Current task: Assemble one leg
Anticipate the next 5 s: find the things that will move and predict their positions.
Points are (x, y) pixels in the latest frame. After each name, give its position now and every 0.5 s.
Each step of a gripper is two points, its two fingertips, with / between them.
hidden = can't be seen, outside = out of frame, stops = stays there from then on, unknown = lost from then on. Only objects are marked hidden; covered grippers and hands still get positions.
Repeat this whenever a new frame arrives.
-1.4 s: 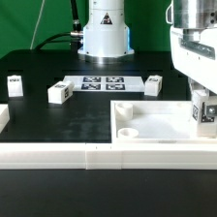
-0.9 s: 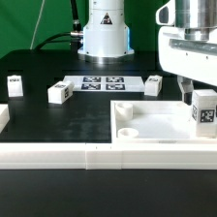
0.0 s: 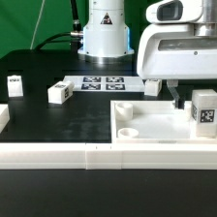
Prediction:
white table leg with tags: (205, 114) (204, 114) (203, 114) (202, 114) (203, 115) (205, 115) (206, 116) (206, 116) (204, 116) (203, 116) (201, 116)
gripper: (185, 108)/outside (192, 109)/outside (195, 108)/(215, 108) (192, 107)/(210, 110) (195, 106)/(205, 111) (192, 104)/(207, 113) (185, 103)/outside (182, 105)/outside (182, 107)/outside (193, 107)/(214, 106) (191, 107)/(211, 109)

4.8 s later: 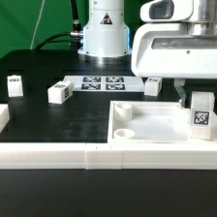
white table leg with tags: (202, 116) (200, 116) (202, 116) (205, 116) (206, 116) (206, 116) (206, 116) (205, 116) (198, 115) (187, 115) (173, 114)
white square tabletop: (160, 125) (160, 125) (161, 125) (162, 125) (162, 125) (162, 125) (162, 125) (161, 125) (157, 124) (151, 123) (143, 120)
gripper: (192, 107)/(213, 108) (193, 106)/(209, 109) (198, 105)/(208, 110) (202, 104)/(209, 110) (194, 102)/outside (188, 104)/outside (184, 107)/outside (184, 108)/outside (194, 108)/(215, 109) (177, 106)/(195, 110) (166, 104)/(185, 110)

